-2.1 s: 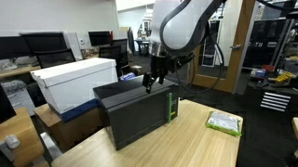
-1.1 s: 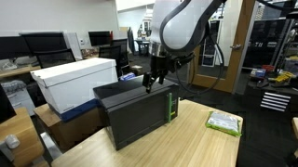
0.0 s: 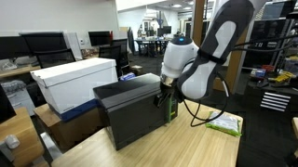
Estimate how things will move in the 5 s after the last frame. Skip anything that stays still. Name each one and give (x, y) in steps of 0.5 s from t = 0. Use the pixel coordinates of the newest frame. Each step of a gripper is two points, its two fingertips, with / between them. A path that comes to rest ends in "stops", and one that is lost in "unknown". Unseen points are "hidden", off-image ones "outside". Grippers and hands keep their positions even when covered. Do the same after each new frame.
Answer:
black microwave with green handle: (136, 109) (136, 109) (136, 109) (136, 109) (136, 109) (136, 109) (136, 109) (138, 110) (140, 111) (141, 113) (141, 114)
gripper: (168, 97)/(158, 107) (170, 105)/(160, 115) (174, 110)/(163, 119) (174, 109)/(164, 118) (170, 108)/(159, 114) (170, 111)/(166, 114) (169, 112)/(166, 114) (169, 114)/(167, 116) (171, 118)/(169, 120) (170, 126)/(168, 128) (170, 126)/(167, 128)

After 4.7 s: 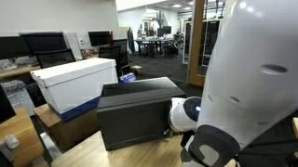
gripper: (170, 126)/(168, 128) (170, 127)/(167, 129) (172, 133)/(165, 142) (174, 122)/(163, 136) (176, 120)/(166, 135) (177, 117)/(168, 134) (175, 113)/(165, 129) (171, 104)/(159, 116) (162, 96)/(148, 107) (161, 97)/(147, 107) (164, 94)/(151, 103)

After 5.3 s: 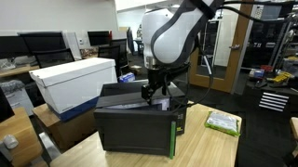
gripper: (164, 95)/(150, 104) (159, 86)/(145, 93) (158, 81)/(145, 87) (156, 84)/(146, 89) (153, 91)/(150, 93) (160, 111)/(160, 112) (154, 117)/(154, 117) (139, 128)/(139, 128) (145, 128)/(145, 128) (144, 130)/(144, 130) (120, 140)/(120, 140)

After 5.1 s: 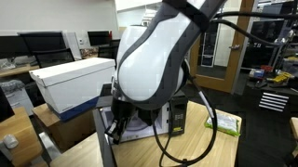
gripper: (117, 142)/(117, 142) (132, 125)/(132, 125) (149, 108)/(149, 108) (150, 108)/(150, 108) (157, 104)/(157, 105) (161, 103)/(161, 103) (162, 102)/(162, 102) (162, 101)/(162, 101) (163, 100)/(163, 100) stops

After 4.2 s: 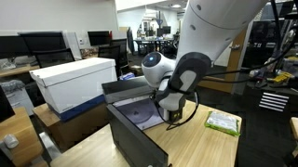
gripper: (163, 99)/(163, 99) (163, 98)/(163, 98) (163, 99)/(158, 103) (166, 108)/(155, 117) (175, 115)/(165, 126) (195, 114)/(187, 127) (197, 111)/(188, 123) (195, 108)/(185, 119) (203, 113)/(194, 123) (205, 111)/(197, 122) (206, 111)/(198, 122)

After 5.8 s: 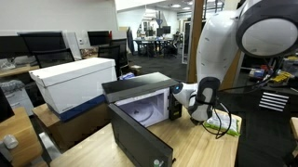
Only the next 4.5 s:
green and white packet: (223, 123) (223, 123) (223, 123) (223, 123) (225, 122) (224, 121) (215, 118) (207, 114) hidden hidden
gripper: (209, 112)/(202, 123) (214, 116)/(206, 126) (217, 117)/(207, 127) (218, 116)/(208, 126) (219, 118)/(212, 124) (218, 118)/(214, 121) (207, 113)/(205, 116) (199, 111)/(199, 112) (193, 109)/(193, 111) (189, 110)/(189, 112)

